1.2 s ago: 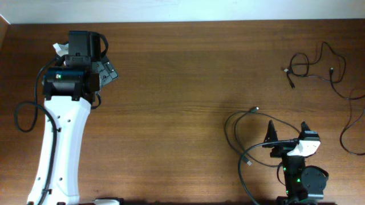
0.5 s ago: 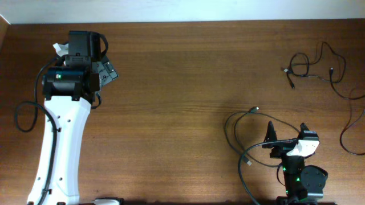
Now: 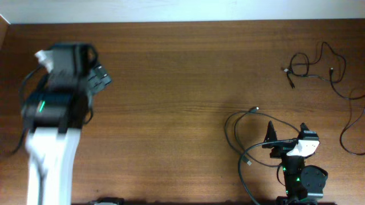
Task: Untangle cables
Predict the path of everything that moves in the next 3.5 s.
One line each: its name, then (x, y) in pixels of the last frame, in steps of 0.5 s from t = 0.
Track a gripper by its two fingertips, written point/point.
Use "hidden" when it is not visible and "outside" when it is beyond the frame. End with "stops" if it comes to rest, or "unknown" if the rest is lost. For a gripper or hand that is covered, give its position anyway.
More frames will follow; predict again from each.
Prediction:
robot's left gripper: (63, 92)/(94, 72) (55, 169)/(85, 150) (75, 150)/(100, 135) (81, 129)/(110, 119) (96, 125)/(128, 125) stops

